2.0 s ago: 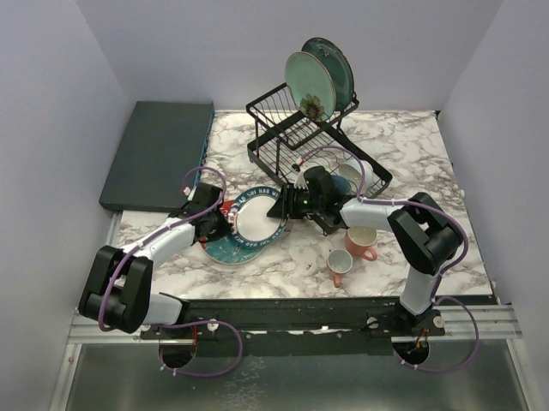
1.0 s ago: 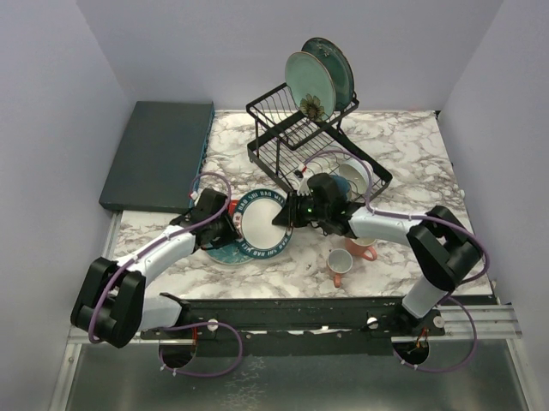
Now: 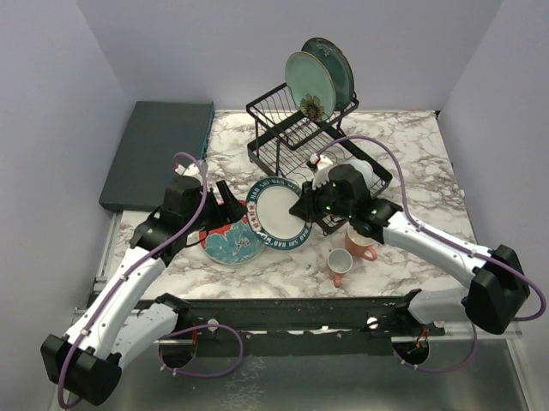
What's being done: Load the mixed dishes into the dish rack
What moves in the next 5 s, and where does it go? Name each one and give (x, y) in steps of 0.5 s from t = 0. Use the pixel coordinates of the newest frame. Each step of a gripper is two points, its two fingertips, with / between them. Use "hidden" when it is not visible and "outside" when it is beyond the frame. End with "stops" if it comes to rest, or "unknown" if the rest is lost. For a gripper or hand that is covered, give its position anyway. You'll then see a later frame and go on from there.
white plate with teal lettered rim: (280, 213) (291, 186) (297, 137) (294, 102) (297, 79) (299, 79) (292, 80) (290, 81) (289, 83) stops
robot's left gripper: (225, 215)/(246, 209) (219, 213)/(243, 211) (217, 217)/(241, 218) stops
robot's right gripper: (291, 210)/(293, 209) (306, 182)/(308, 181) (313, 135)/(316, 133) (307, 94)/(310, 92) (318, 74)/(321, 72) (311, 81)/(313, 79) (305, 77)/(308, 76) (304, 80)/(306, 78) (301, 80)/(304, 79) (299, 83)/(302, 81) (298, 87)/(301, 85)

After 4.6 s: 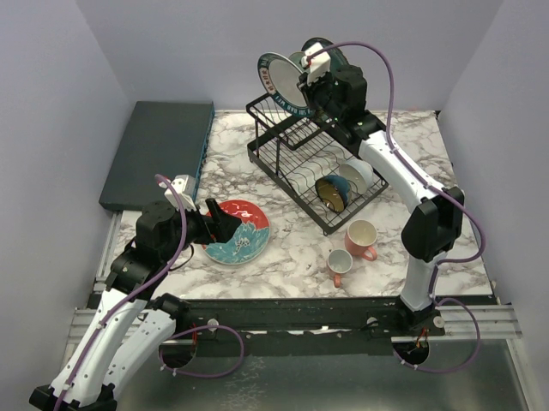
white plate with teal lettered rim: (287, 85) (287, 87) (288, 91) (292, 95) stops
robot's right gripper: (299, 83)/(301, 81) (298, 87)/(300, 85) (300, 91)/(302, 90) (303, 97)/(306, 96) (304, 98)/(307, 96) (299, 108)/(309, 102) (298, 104)/(313, 96) (304, 100)/(323, 89) (314, 122)/(333, 112) (308, 116)/(308, 116) (306, 94)/(306, 94)

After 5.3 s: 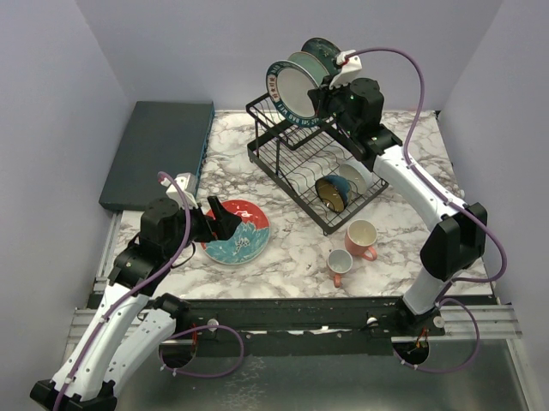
red plate with teal flower: (235, 232) (235, 232) (235, 232) (235, 232) (235, 232) (235, 232) (235, 232) (237, 232) (243, 231) (248, 230) (253, 229)
robot's left gripper: (214, 218)/(240, 218) (214, 218)/(241, 218) (214, 218)/(240, 218) (209, 218)/(236, 215) (200, 231)/(227, 218) (200, 246)/(223, 226) (201, 263)/(222, 241) (211, 261)/(222, 250) (217, 258)/(219, 256) (222, 254)/(223, 253) (227, 251)/(228, 250)
robot's right gripper: (311, 91)/(311, 91) (311, 89)/(311, 89) (314, 92)/(317, 91) (312, 127)/(318, 124) (297, 175)/(305, 172) (279, 211)/(287, 208) (276, 221)/(285, 218) (277, 226)/(285, 223) (275, 228)/(283, 225) (274, 231)/(284, 228) (278, 229)/(291, 226)

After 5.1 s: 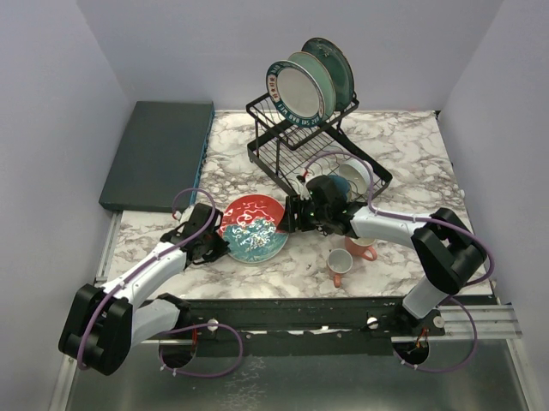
red plate with teal flower: (254, 229) (255, 228) (258, 227) (258, 226) (257, 225) (261, 228) (271, 223) (286, 220) (296, 184) (305, 147) (302, 119)
robot's left gripper: (227, 251)/(228, 250) (228, 250)/(229, 249) (234, 252)/(235, 251) (235, 252)/(236, 251) (235, 252)/(236, 251) (237, 254)/(244, 248) (233, 248)/(248, 238) (233, 225)/(253, 217) (227, 223)/(251, 219) stops
robot's right gripper: (278, 227)/(292, 225) (278, 228)/(292, 226) (272, 230)/(285, 229) (269, 226)/(278, 225) (273, 223)/(274, 223) (277, 225)/(278, 225) (286, 220)/(288, 220) (302, 213)/(305, 212) (315, 188)/(318, 187) (326, 147)/(329, 146) (324, 115)/(327, 113)

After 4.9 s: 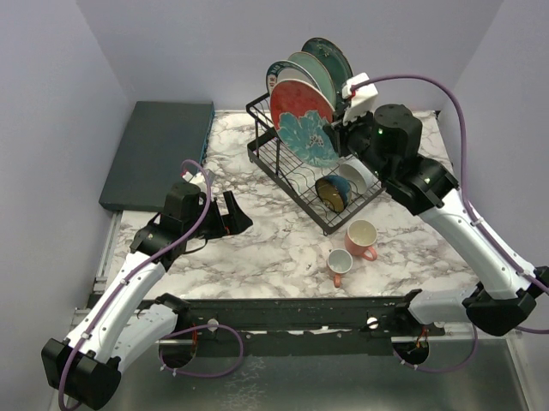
red plate with teal flower: (305, 123) (296, 108) (289, 96) (290, 97) (289, 103) (289, 102) (284, 102) (280, 103) stops
robot's right gripper: (326, 124)/(330, 122) (318, 97)/(321, 95) (310, 96)/(313, 95) (310, 97)/(313, 96) (310, 103)/(313, 102) (308, 102)/(311, 101) (303, 102)/(306, 101) (299, 104)/(302, 102) (298, 105)/(300, 104) (292, 105)/(307, 98) (292, 99)/(313, 91)

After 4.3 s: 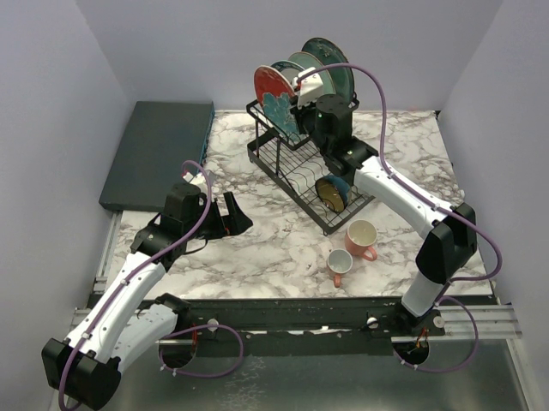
robot's left gripper: (226, 226)/(251, 222) (227, 226)/(252, 222) (227, 226)/(252, 222) (227, 226)/(252, 222) (226, 226)/(252, 222) (228, 202)/(254, 200) (235, 175)/(256, 175) (236, 152)/(258, 157) (241, 151)/(259, 155) (245, 136)/(262, 141) (250, 130)/(263, 135)
robot's right gripper: (296, 106)/(302, 103) (291, 104)/(309, 96) (293, 95)/(316, 86) (305, 106)/(330, 98) (323, 155)/(347, 149) (325, 190)/(346, 186) (318, 207)/(335, 203) (318, 211)/(334, 206) (319, 214)/(334, 208) (316, 217)/(331, 211) (314, 221)/(329, 215)

